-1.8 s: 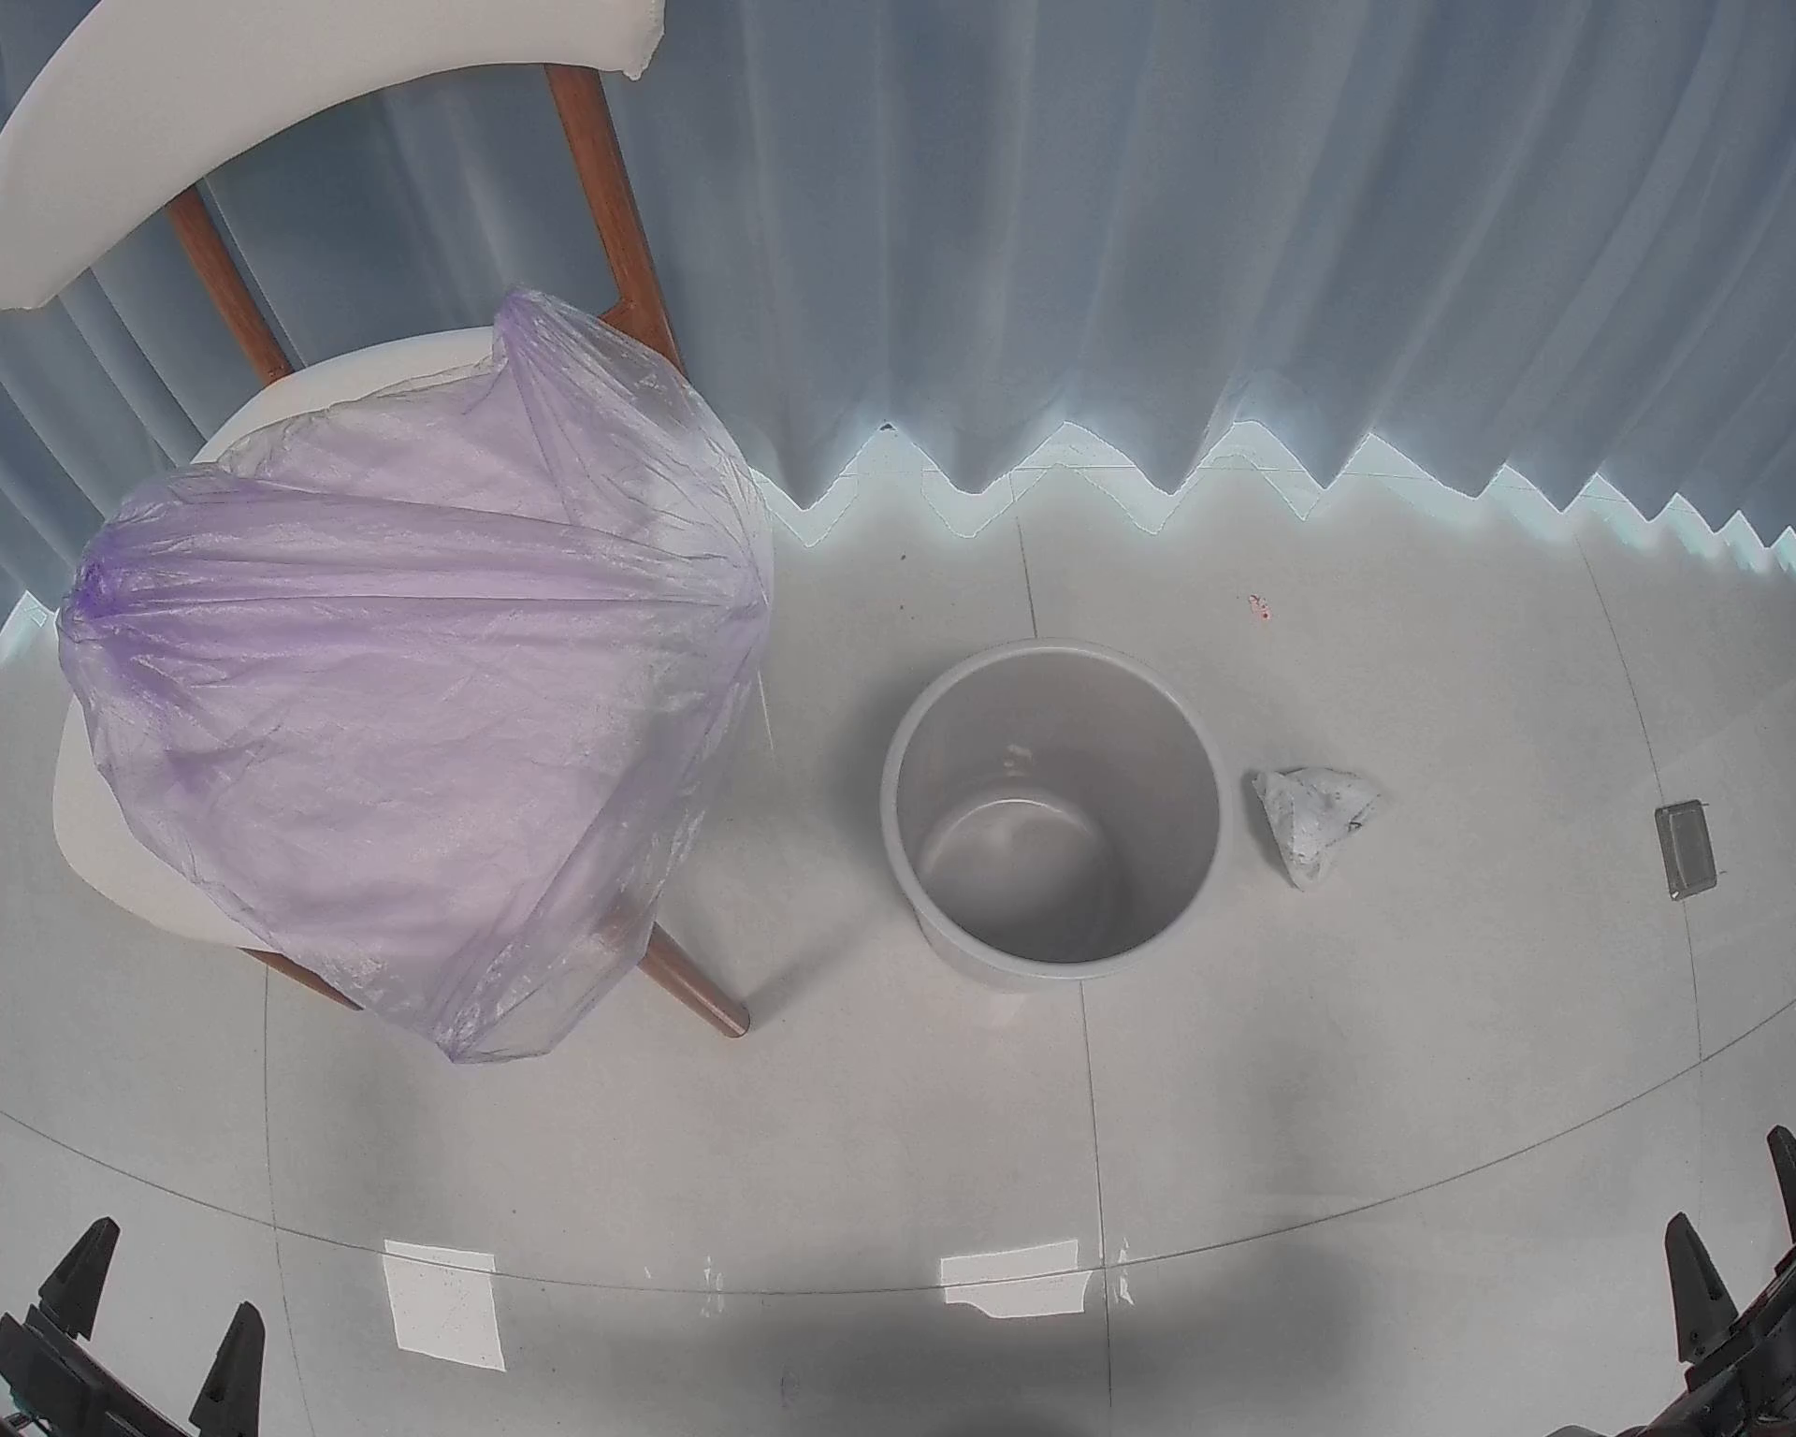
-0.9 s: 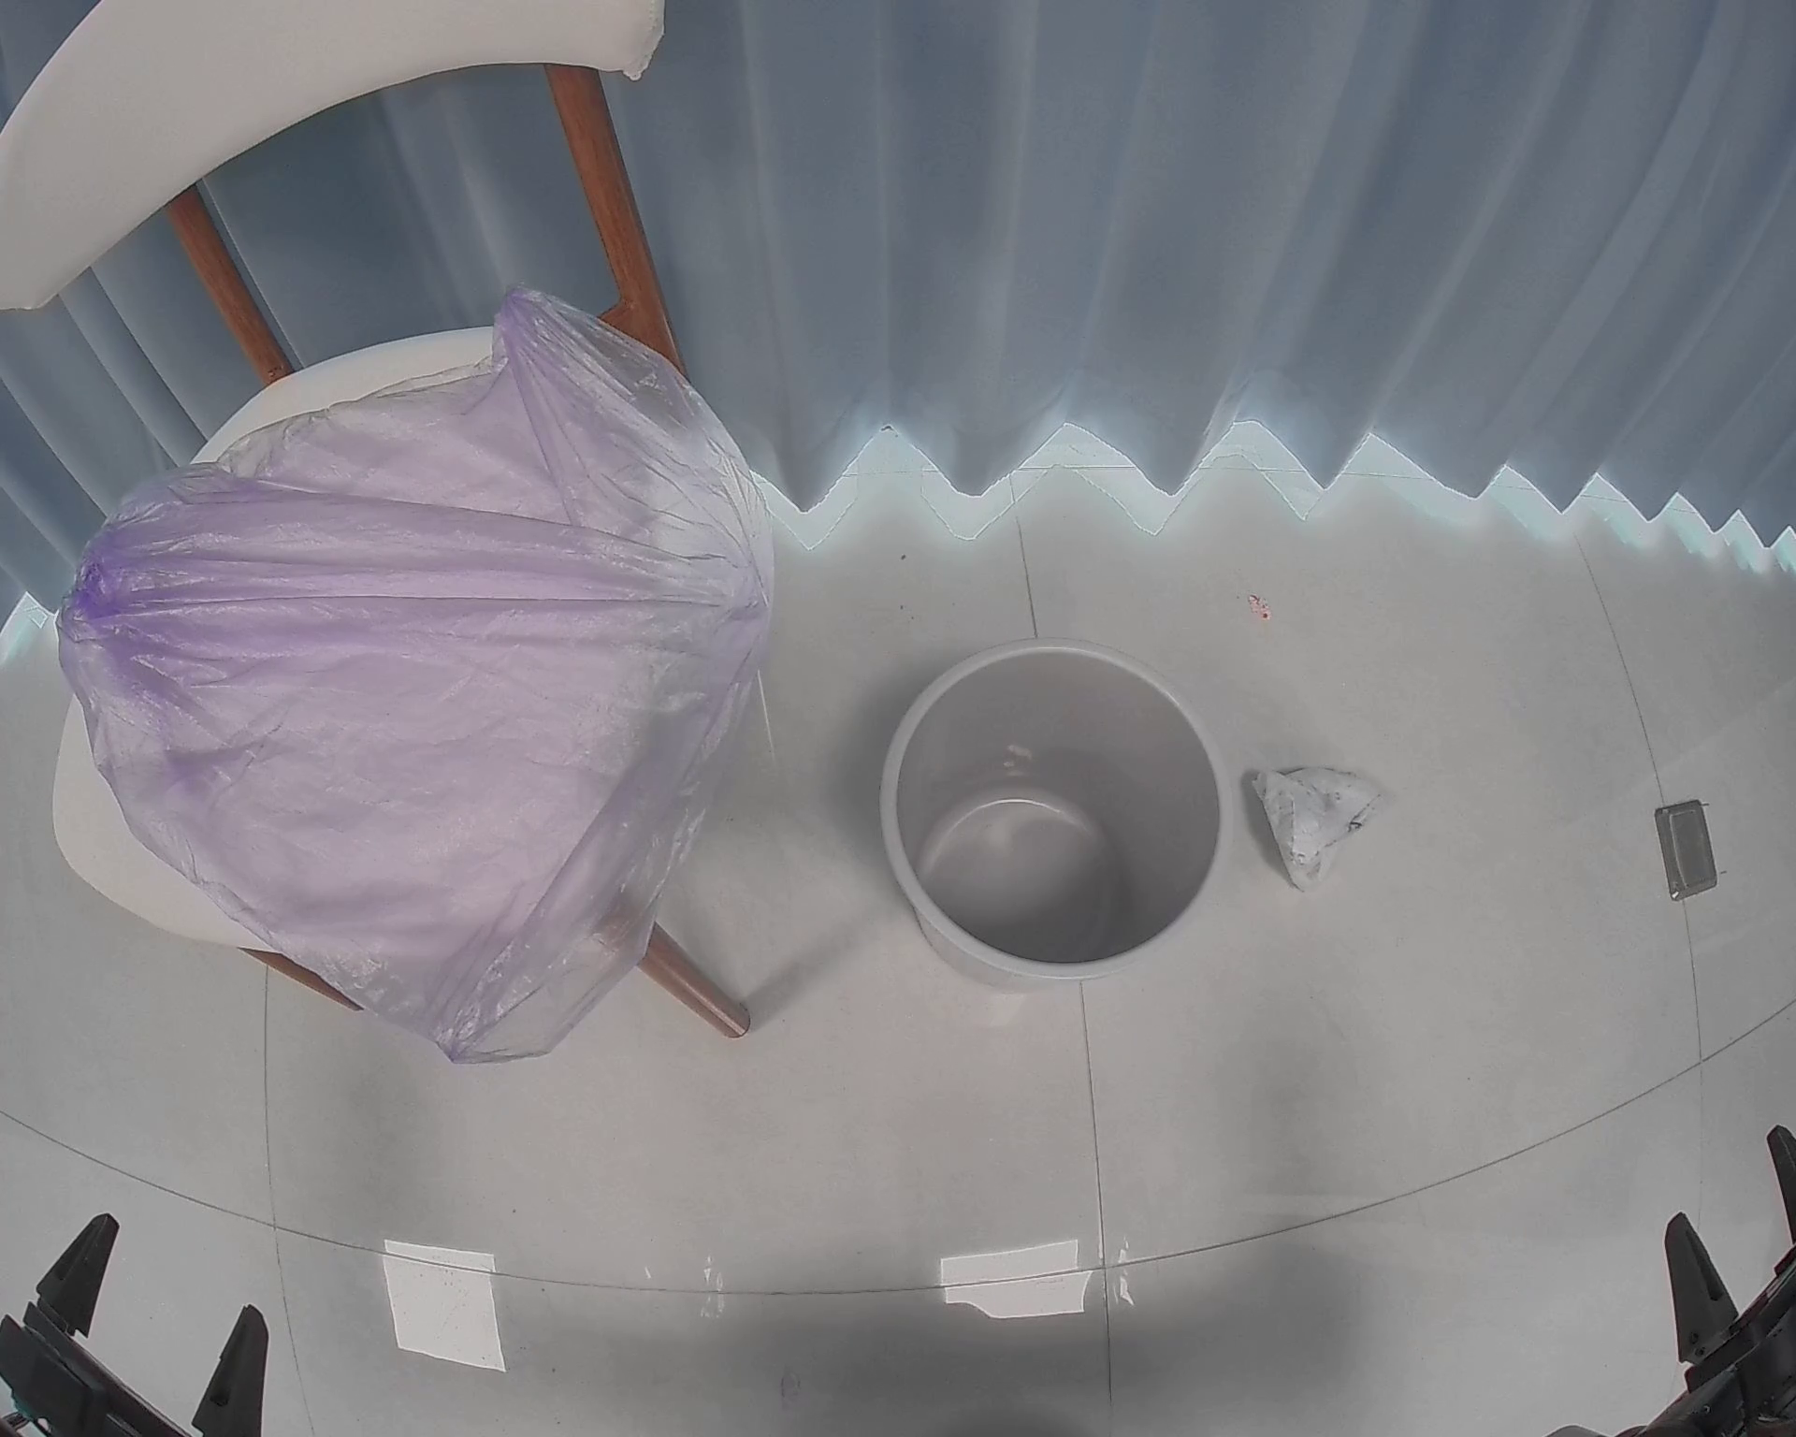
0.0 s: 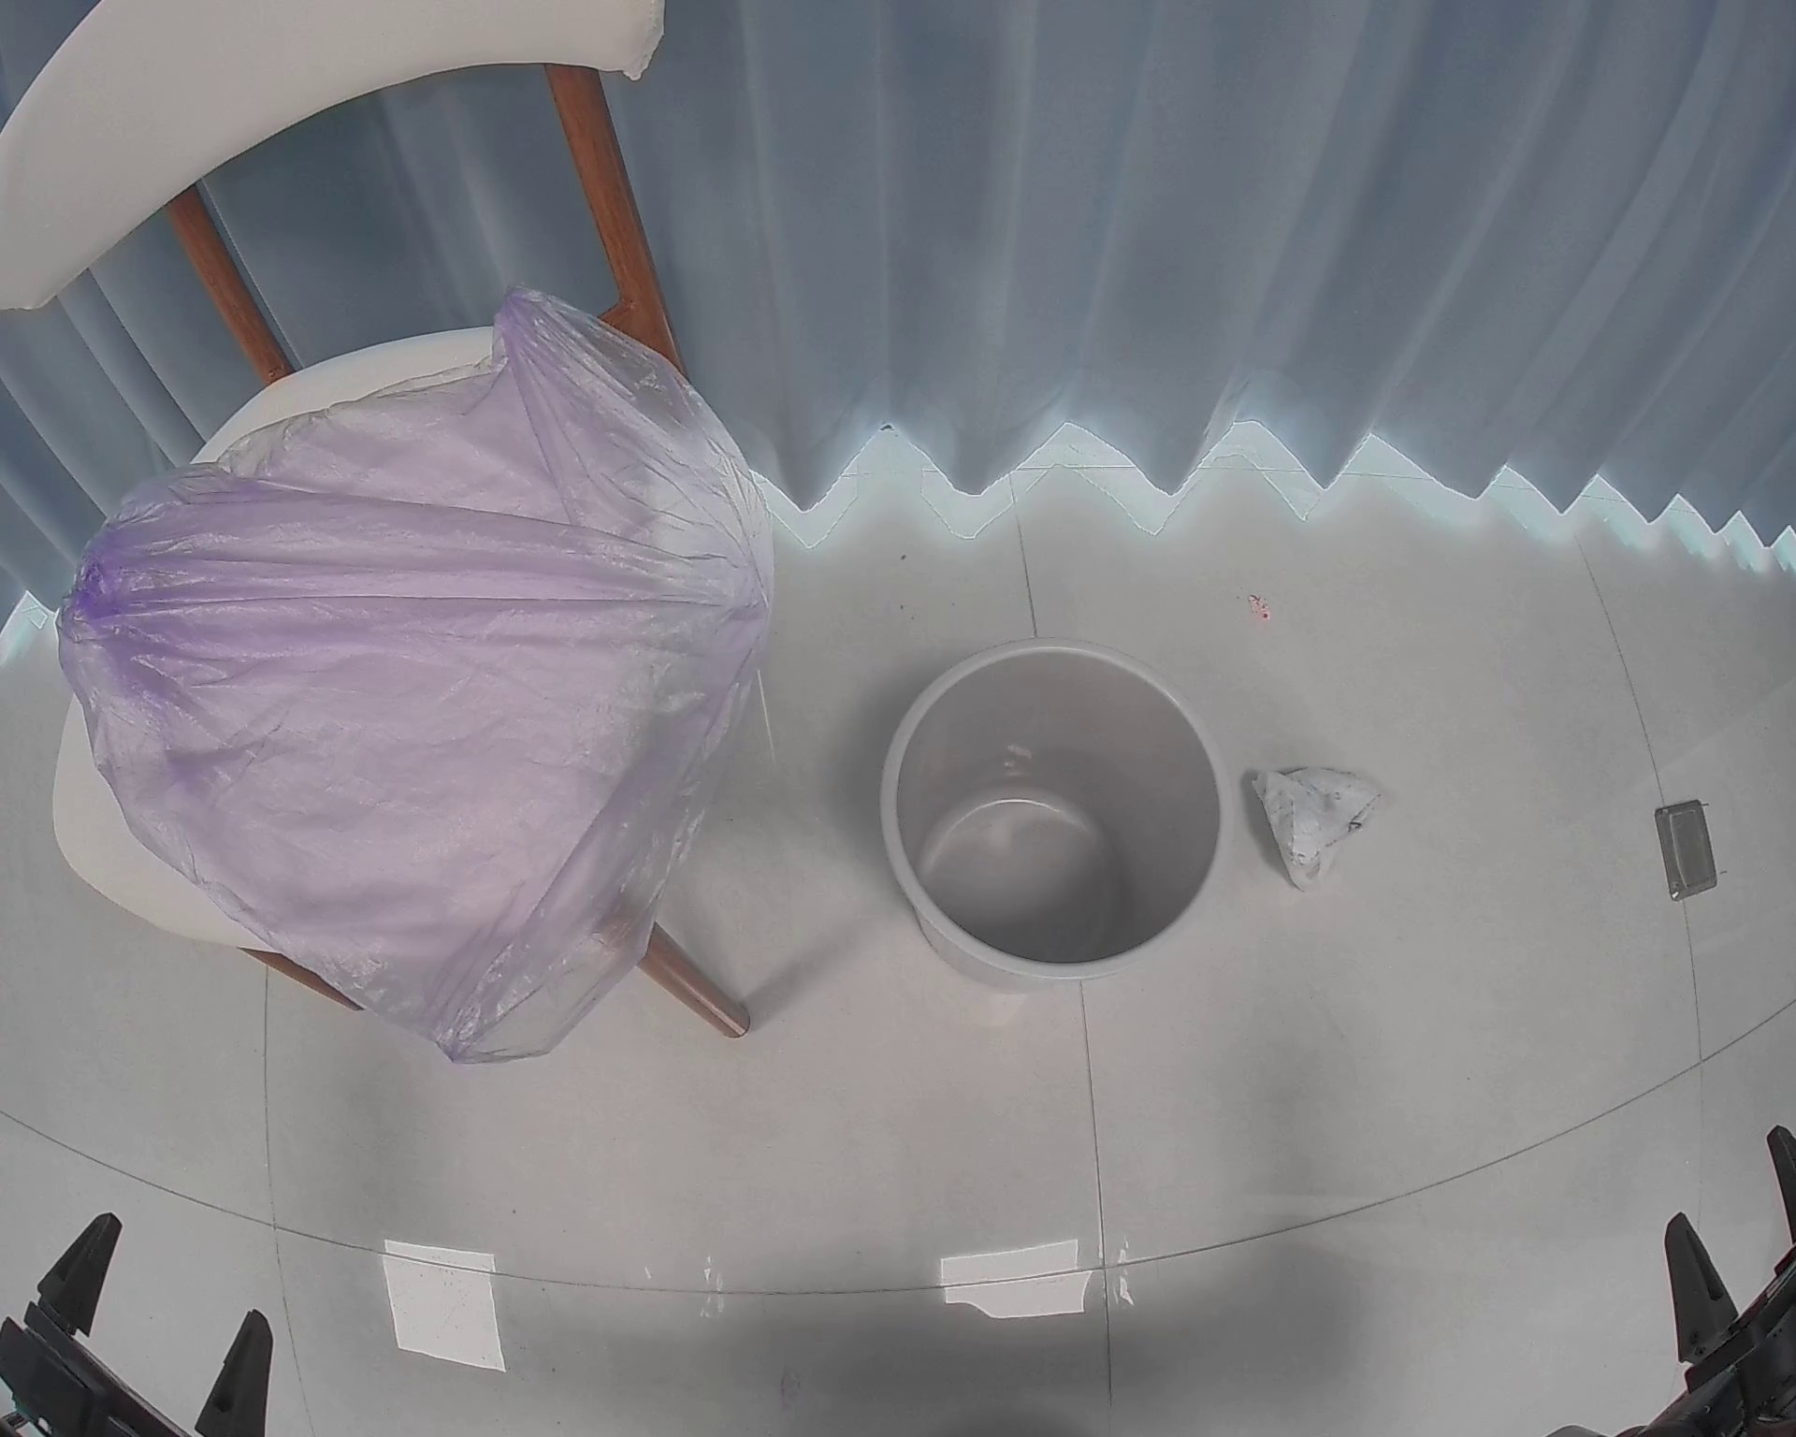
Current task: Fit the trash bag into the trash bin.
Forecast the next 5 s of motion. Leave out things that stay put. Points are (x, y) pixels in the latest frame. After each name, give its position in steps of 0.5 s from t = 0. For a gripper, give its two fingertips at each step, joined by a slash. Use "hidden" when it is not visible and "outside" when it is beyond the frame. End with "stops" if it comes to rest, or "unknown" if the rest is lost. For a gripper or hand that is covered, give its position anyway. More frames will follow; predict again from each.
purple translucent trash bag: (427, 679) (427, 679) (427, 679) (427, 679) (427, 679) (426, 679) (390, 676) (283, 675) (274, 745) (309, 832) (357, 886)
robot's left gripper: (119, 1221)/(259, 1316) (60, 1168)/(199, 1266) (7, 1119)/(148, 1242) outside/(130, 1263) (59, 1013)/(191, 1235) (80, 752)/(179, 950) (117, 697)/(204, 853) (114, 706)/(204, 860) (90, 791)/(184, 958) (93, 774)/(184, 954) (98, 723)/(188, 877)

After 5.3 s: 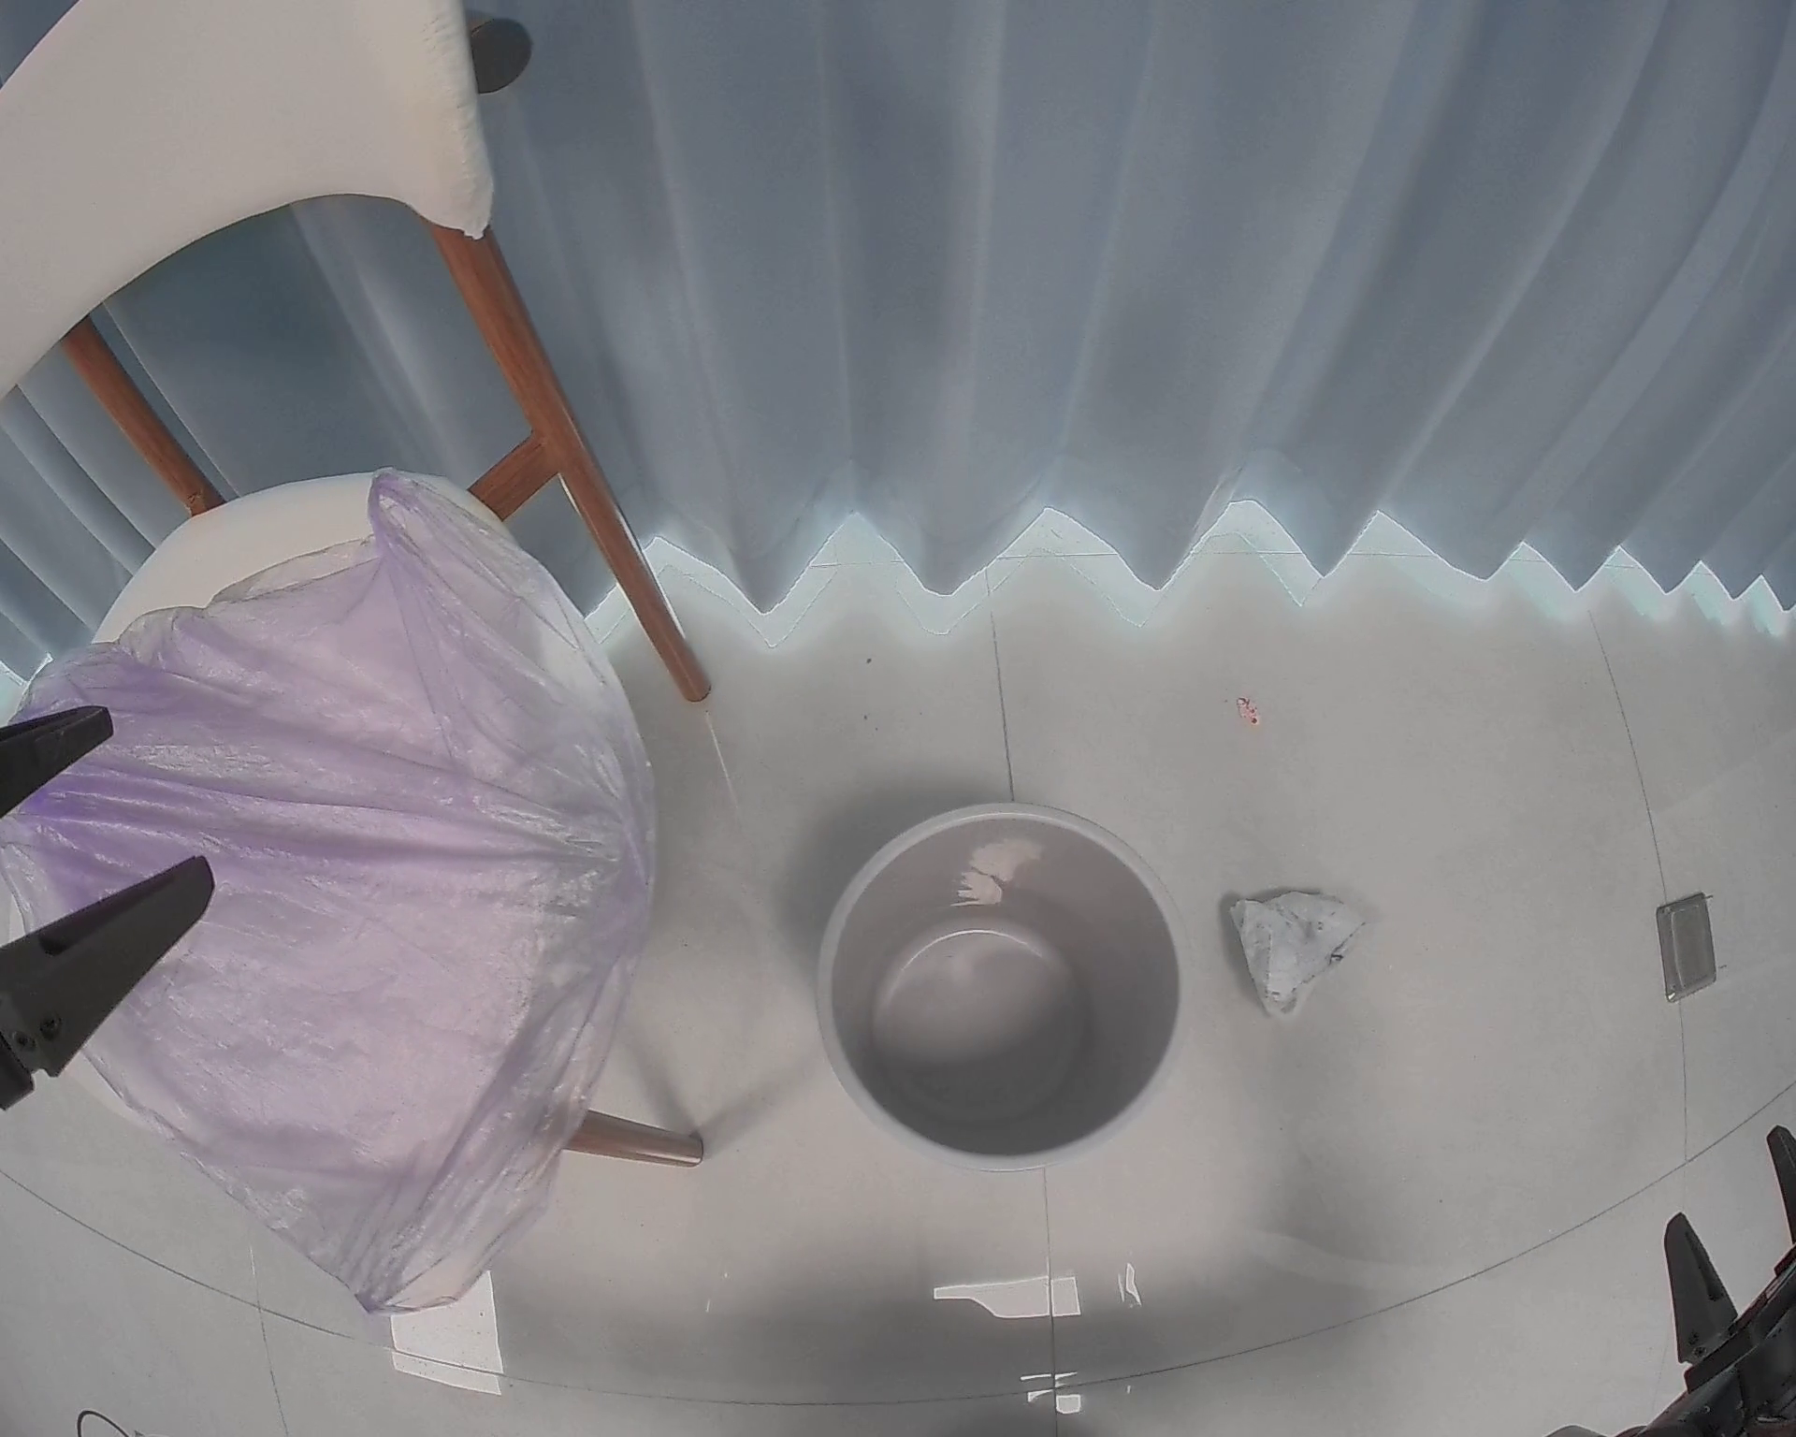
purple translucent trash bag: (337, 884) (241, 878) (239, 890) (239, 890) (239, 890) (239, 890) (240, 895) (257, 898) (284, 898) (313, 918) (343, 943)
robot's left gripper: (108, 720)/(200, 870) (87, 748)/(214, 899) (172, 687)/(318, 871) (237, 673)/(423, 856) (386, 752)/(551, 922) (362, 768)/(508, 919) (379, 803)/(463, 887) (425, 864)/(432, 872) (477, 814)/(486, 822) (563, 815)/(575, 821) (536, 938)/(545, 949)

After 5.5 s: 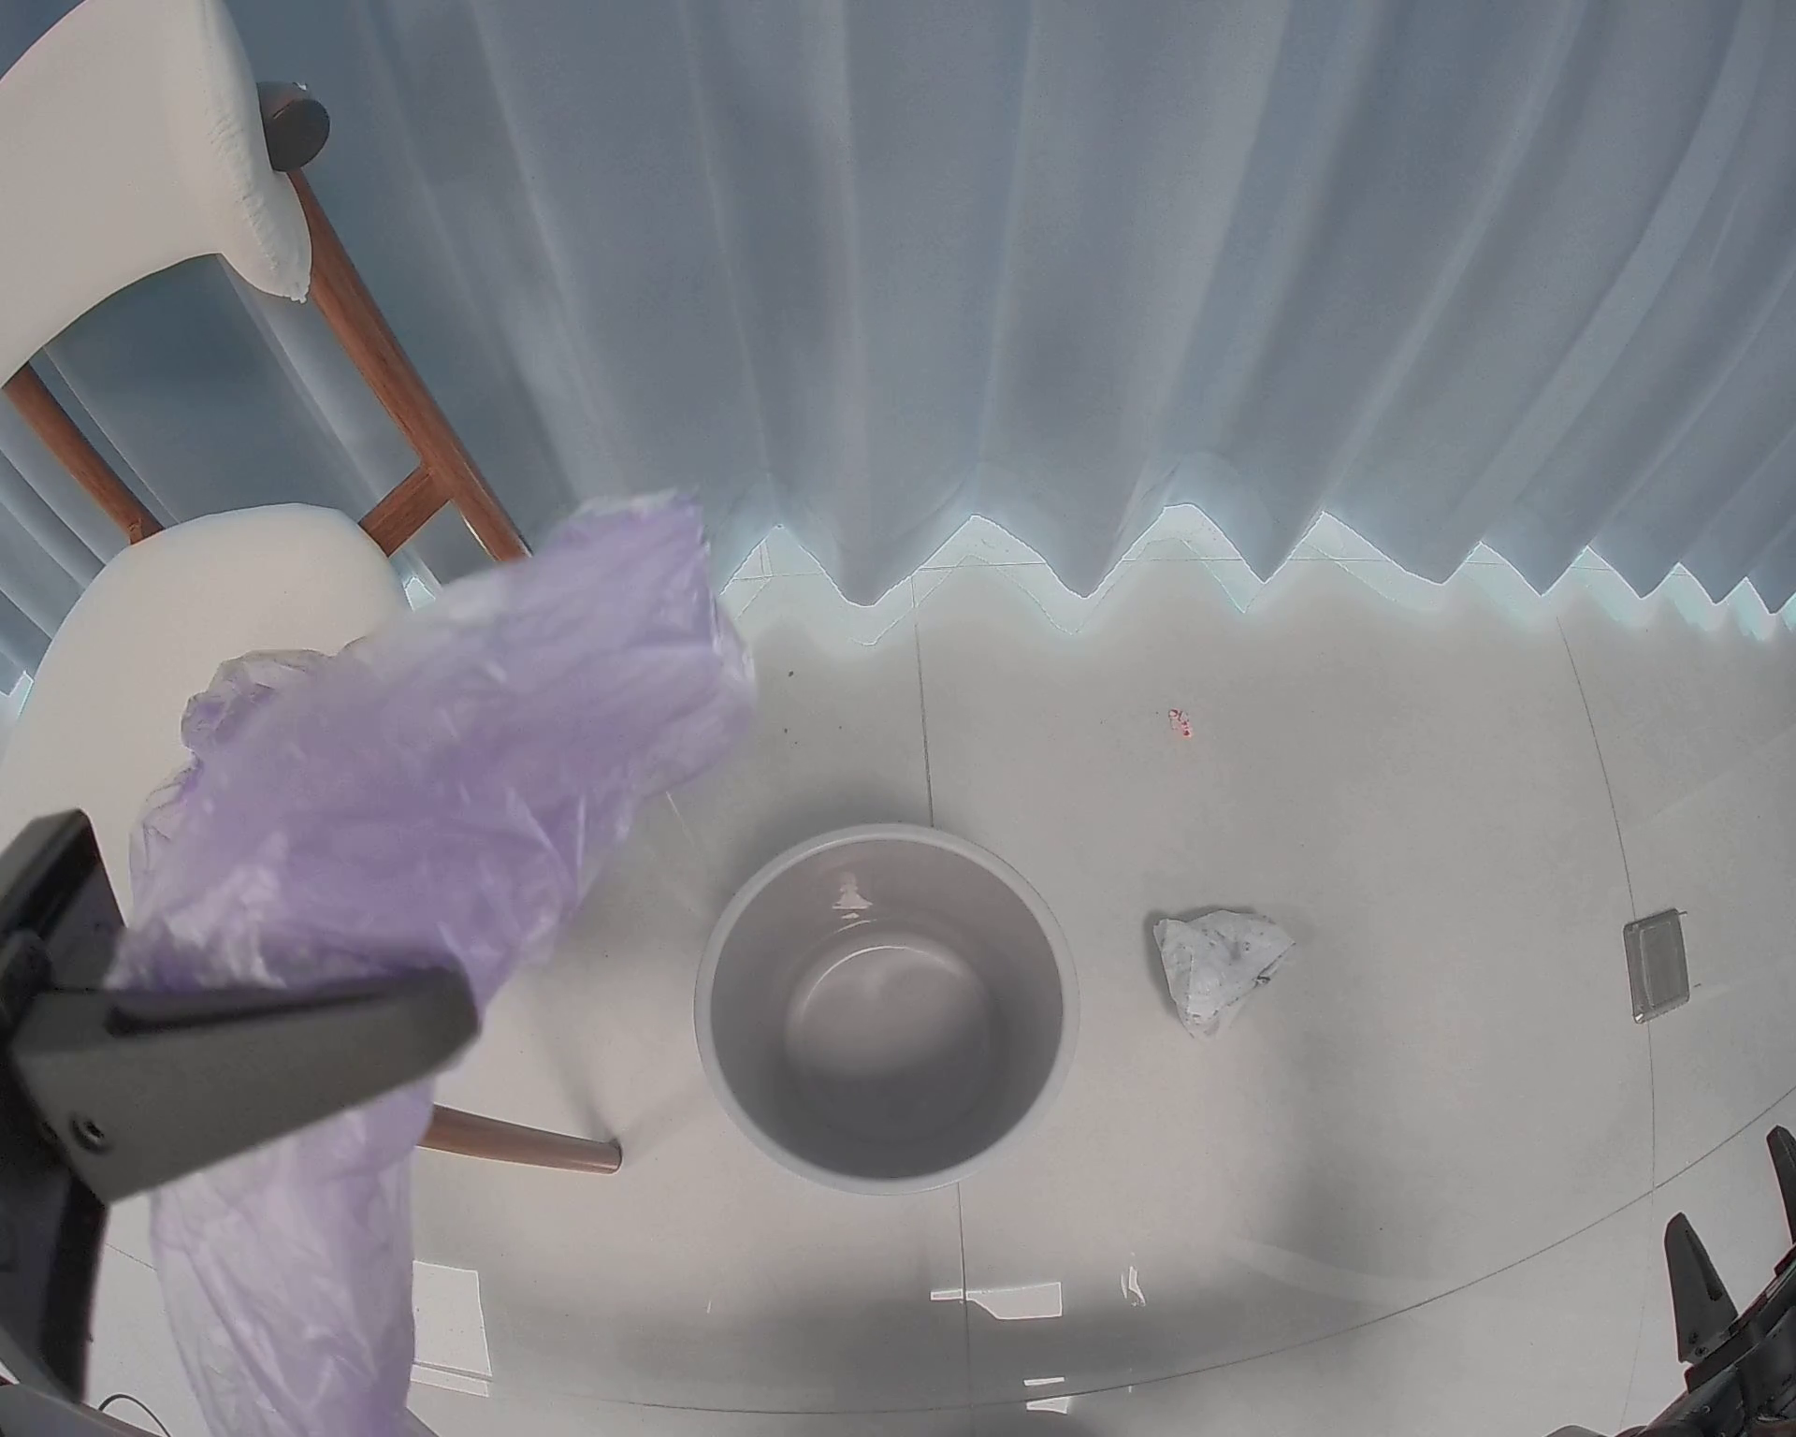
purple translucent trash bag: (373, 968) (457, 956) (563, 980) (702, 1057) (742, 1060) (757, 1045) (771, 1036) (783, 1050) (816, 1037) (842, 1019) (848, 1014)
robot's left gripper: (453, 990)/(454, 1008) (512, 653)/(514, 659) (743, 964)/(746, 979) (900, 1398)/(900, 1418) (1011, 1206)/(1013, 1229) (797, 1003)/(797, 1014) (748, 934)/(749, 944) (825, 927)/(827, 935) (885, 948)/(889, 954) (845, 829)/(851, 832) (861, 833)/(867, 836)

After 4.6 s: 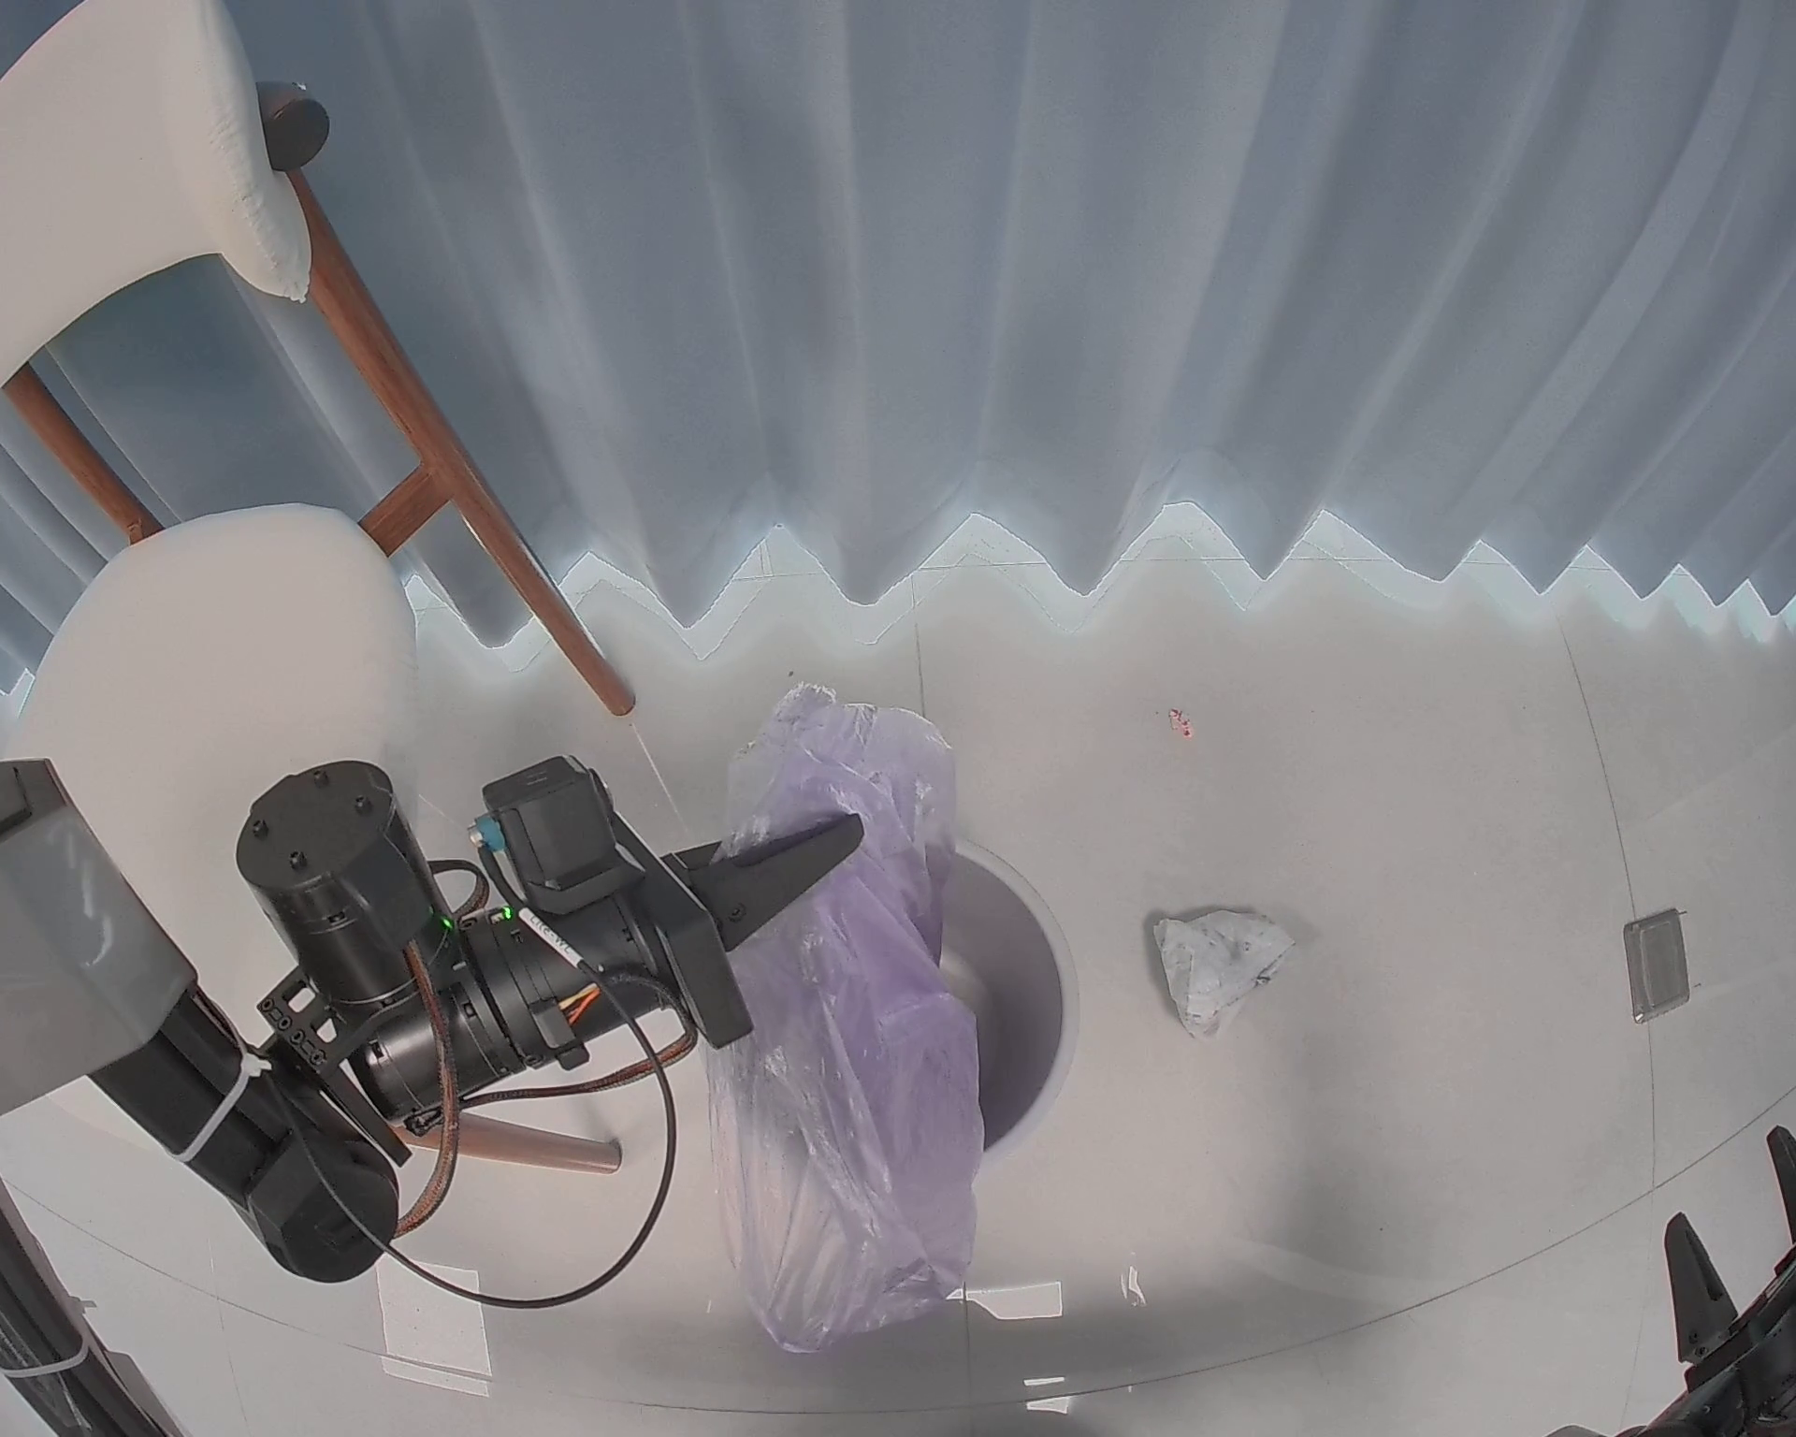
purple translucent trash bag: (848, 1016) (848, 1013) (799, 1015) (785, 1011) (792, 1017) (797, 1022) (804, 1028) (813, 1036) (831, 1047) stops
robot's left gripper: (848, 828)/(854, 831) (852, 827)/(859, 831) (770, 894)/(777, 899) (774, 916)/(781, 922) (784, 925)/(791, 931) (792, 936)/(800, 942) (790, 948)/(797, 953) (798, 960)/(805, 965) (822, 965)/(829, 971) (831, 973)/(838, 978) (839, 972)/(846, 978)
robot's right gripper: (1672, 1229)/(1765, 1145) (1671, 1230)/(1765, 1145) (1670, 1231)/(1764, 1145) (1776, 1143)/outside (1774, 987)/(1786, 941) (1489, 1121)/(1515, 1037) (1127, 1352)/(1197, 1222) outside/(1008, 1377) outside/(900, 1386) outside/(903, 1406) outside

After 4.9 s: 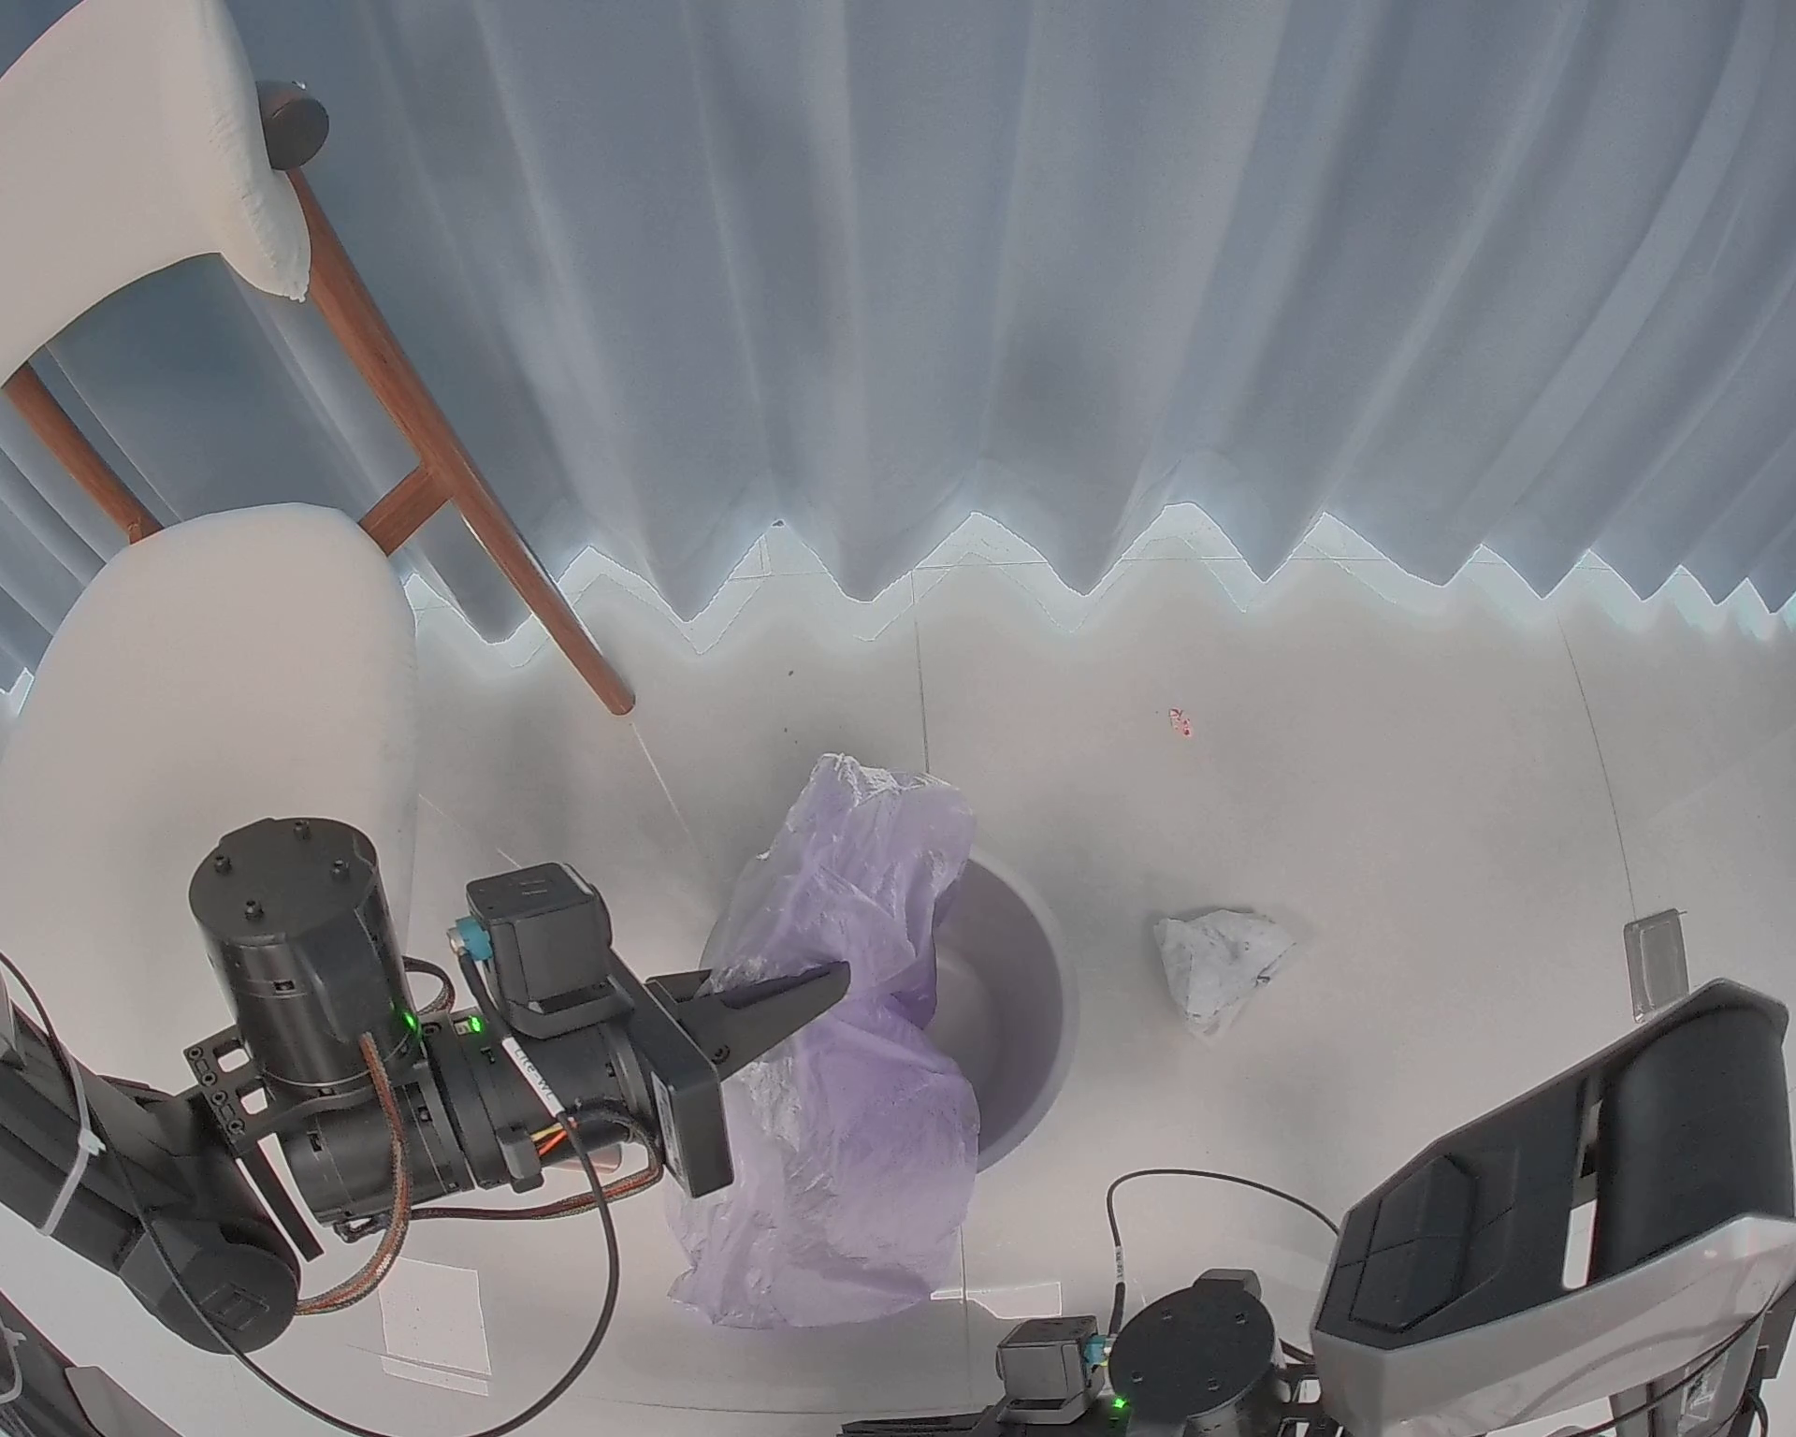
purple translucent trash bag: (836, 1050) (836, 1040) (848, 1002) (856, 996) (864, 990) (867, 994) (873, 1008) (877, 1022) (867, 1024) (875, 1027) (888, 1031)
robot's left gripper: (834, 972)/(841, 978) (852, 975)/(859, 981) (850, 976)/(858, 982) (853, 1007)/(860, 1013) (859, 1039)/(867, 1044) (832, 1039)/(839, 1044) (830, 1064)/(837, 1069) (846, 1113)/(854, 1118) (856, 1100)/(863, 1105) stops
robot's right gripper: outside (807, 1338)/(814, 1335) (818, 1101)/(825, 1100) (815, 1000)/(821, 1000) (815, 1037)/(821, 1038) (797, 1227)/(803, 1226) (961, 1213)/(965, 1210) (1098, 877)/(1104, 876) (963, 959)/(969, 958) (852, 1140)/(859, 1137) (901, 1094)/(907, 1092)

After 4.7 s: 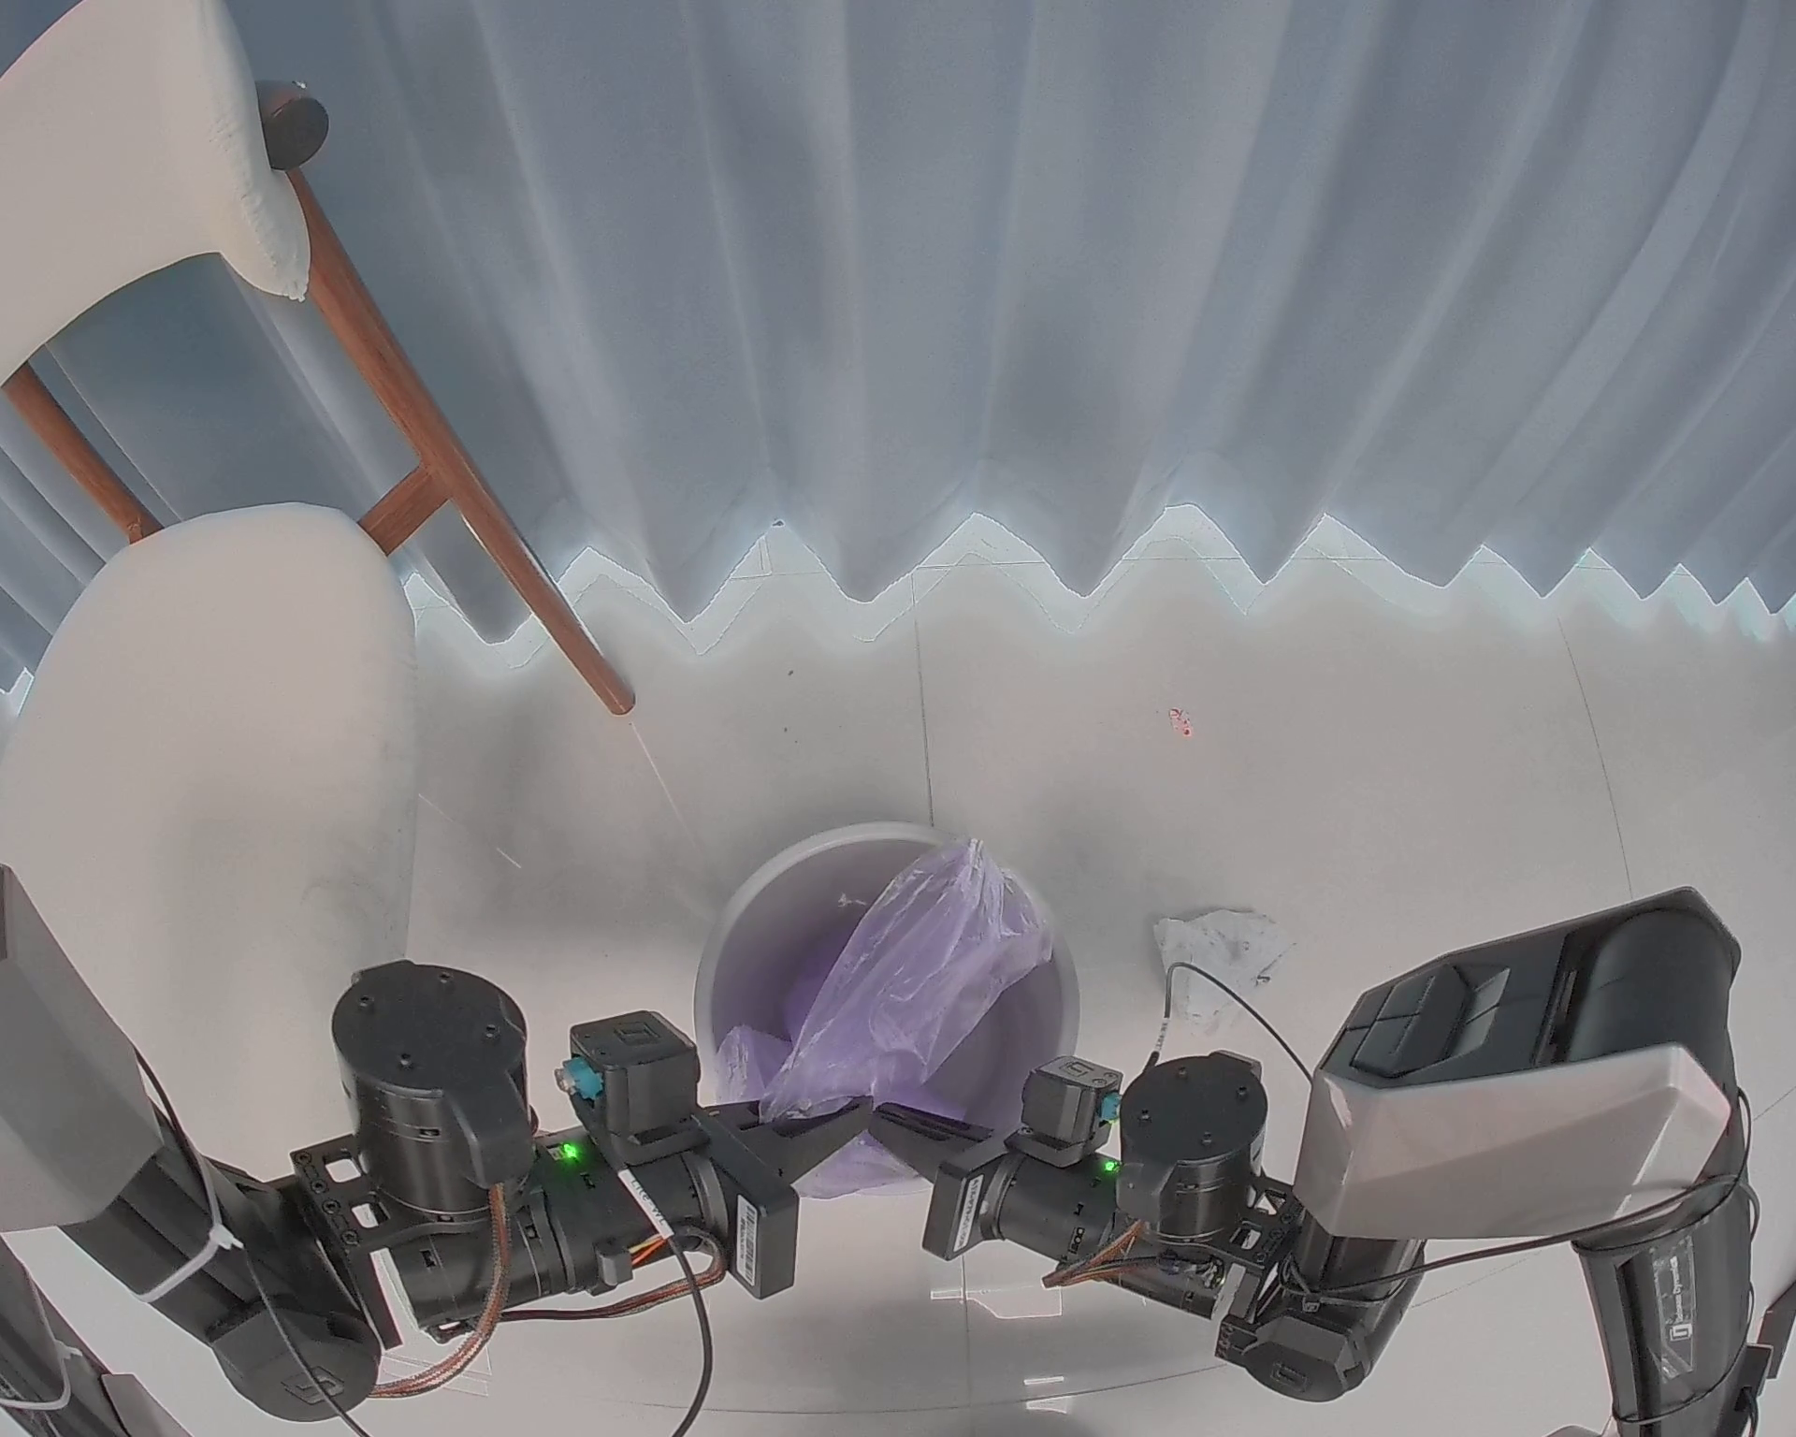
purple translucent trash bag: (884, 1027) (890, 1033) (886, 1046) (883, 1056) (887, 1061) (892, 1066) (897, 1067) (896, 1060) (906, 1056) (920, 1069) (928, 1072)
robot's left gripper: (858, 1104)/(865, 1109) (859, 1101)/(866, 1105) (846, 1148)/(852, 1155) (852, 1165)/(858, 1173) (889, 1218)/(894, 1226) (871, 1164)/(877, 1173) (883, 1156)/(889, 1165) (873, 1136)/(880, 1145) (866, 1143)/(872, 1152) (867, 1187)/(882, 1207) (821, 1006)/(983, 1135)
robot's right gripper: (875, 1128)/(881, 1125) (926, 1070)/(932, 1068) (979, 1076)/(995, 1074) (975, 988)/(1097, 1020) (954, 1014)/(1082, 1045) (959, 1106)/(1090, 1120) (957, 1115)/(1088, 1129) (979, 1080)/(1112, 1091) (1050, 1047)/(1058, 1048) (1063, 998)/(1071, 996) (1080, 1038)/(1088, 1036)

